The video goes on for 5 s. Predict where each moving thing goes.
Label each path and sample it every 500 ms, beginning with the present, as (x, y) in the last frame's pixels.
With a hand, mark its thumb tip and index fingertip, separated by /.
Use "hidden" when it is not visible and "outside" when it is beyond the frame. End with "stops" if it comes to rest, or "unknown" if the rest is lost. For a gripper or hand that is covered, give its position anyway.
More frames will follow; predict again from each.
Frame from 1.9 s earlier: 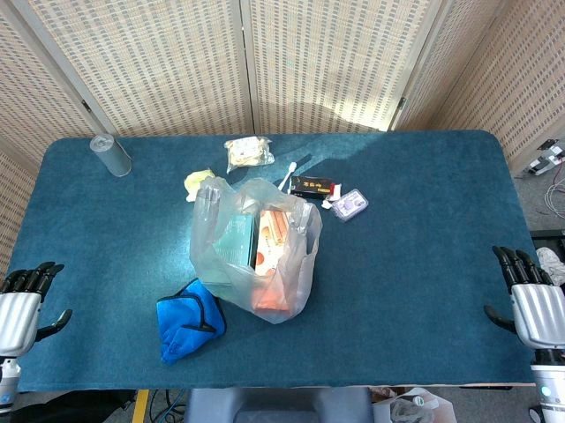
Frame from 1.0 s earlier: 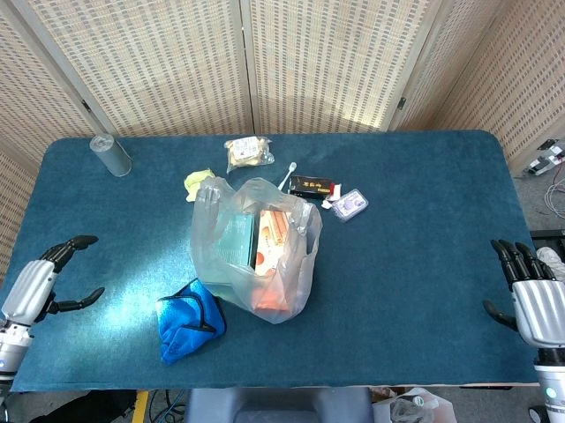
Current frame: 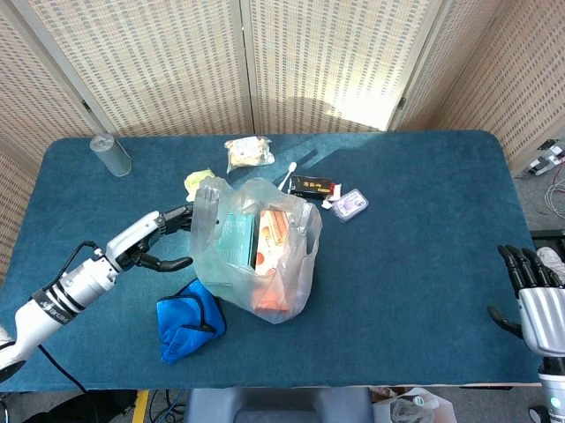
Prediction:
left robot hand: (192, 260)/(215, 211) (222, 262)/(250, 217) (245, 249)/(272, 211) (240, 249)/(274, 215) (241, 249)/(275, 216) (239, 246)/(275, 218) (232, 241)/(268, 218) (231, 245)/(266, 222) (234, 245)/(268, 222) (239, 244)/(267, 226) (240, 231)/(278, 233)
right robot hand: (489, 308)/(499, 247) (488, 306)/(497, 245) (472, 300)/(476, 239) (439, 278)/(434, 221) (382, 252)/(372, 193) (339, 242)/(321, 183) (304, 232)/(281, 174) (289, 226)/(260, 164) (268, 208)/(244, 154) (256, 199)/(237, 146) (248, 197)/(227, 132)

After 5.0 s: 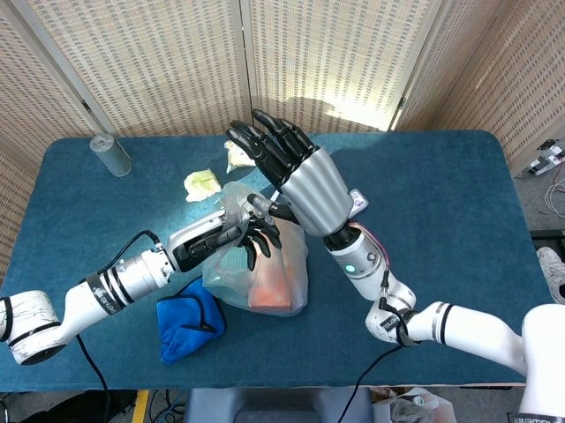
left robot hand: (240, 231)/(278, 233) (232, 217)/(274, 236) (227, 209)/(273, 237) (218, 204)/(267, 236) (220, 206)/(273, 230) (212, 204)/(265, 234) (219, 215)/(269, 237) (218, 216)/(270, 235) (211, 214)/(263, 220) (211, 216)/(261, 218) (219, 218)/(273, 222)
right robot hand: (248, 197)/(227, 132) (241, 197)/(218, 130) (237, 197)/(214, 130) (238, 196)/(216, 127) (237, 197)/(214, 128) (242, 196)/(221, 127) (241, 196)/(219, 128) (243, 198)/(220, 130) (250, 195)/(229, 127) (251, 195)/(231, 127) (245, 196)/(224, 128)

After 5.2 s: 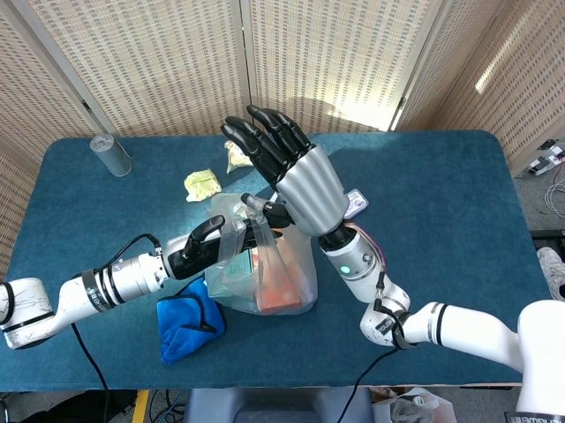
translucent plastic bag with boxes: (260, 256) (263, 260) (265, 267) (264, 271) stops
left robot hand: (222, 219)/(277, 224) (229, 216)/(287, 224) (238, 218)/(290, 229) (242, 214)/(290, 226) (245, 209)/(290, 220) (249, 209)/(291, 216) (252, 211)/(292, 212) (253, 211)/(290, 207) (247, 211)/(285, 202) (241, 214)/(285, 202) (242, 229)/(282, 202)
right robot hand: (243, 197)/(222, 128) (236, 199)/(213, 130) (226, 203)/(201, 133) (221, 210)/(193, 142) (218, 210)/(190, 141) (218, 211)/(188, 141) (226, 219)/(191, 144) (243, 233)/(203, 148) (258, 243)/(221, 156) (291, 241)/(265, 152) (335, 239)/(322, 152)

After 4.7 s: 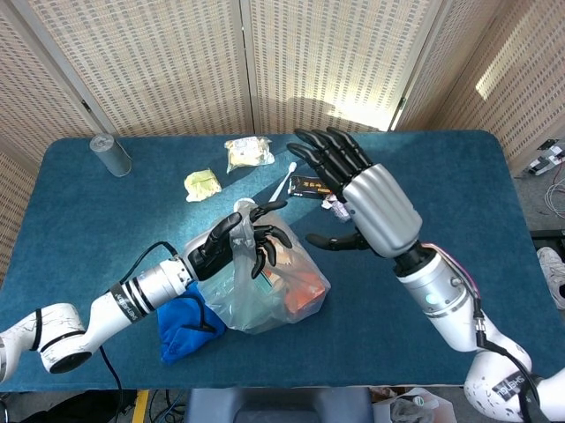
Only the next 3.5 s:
translucent plastic bag with boxes: (262, 274) (261, 274) (261, 273) (258, 272) (249, 268) (240, 259) (234, 249) (231, 245)
left robot hand: (239, 216)/(286, 203) (244, 237)/(280, 201) (247, 256)/(254, 222) (244, 251)/(240, 223) (242, 242)/(241, 215) (238, 224)/(243, 201) (230, 198)/(247, 176) (226, 186)/(252, 158)
right robot hand: (307, 237)/(288, 146) (353, 240)/(344, 155) (381, 247)/(379, 167) (403, 256)/(400, 181) (422, 269)/(421, 200) (436, 282)/(438, 216) (441, 289)/(446, 223) (442, 291)/(448, 225)

